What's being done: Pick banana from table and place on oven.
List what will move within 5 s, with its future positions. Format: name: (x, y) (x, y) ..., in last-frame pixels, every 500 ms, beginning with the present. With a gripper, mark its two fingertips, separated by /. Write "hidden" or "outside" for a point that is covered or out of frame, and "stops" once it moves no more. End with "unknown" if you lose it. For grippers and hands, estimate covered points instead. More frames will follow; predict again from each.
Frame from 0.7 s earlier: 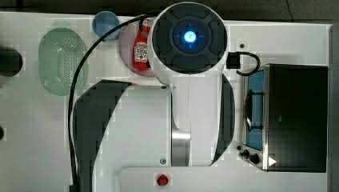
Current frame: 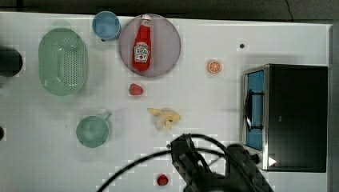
peeled yellow banana: (165, 118) (165, 118) (165, 118) hidden hidden hidden hidden hidden (206, 91) (257, 107) (291, 116)
gripper: (213, 183)/(187, 145) (196, 142)/(176, 113) (185, 129)/(168, 108) (177, 125)/(162, 107) (172, 133)/(158, 119) (165, 120)/(158, 113) (165, 113)/(159, 106) (171, 113)/(164, 104) (202, 109)/(192, 96) (268, 126)/(261, 116) (306, 127)/(298, 119)

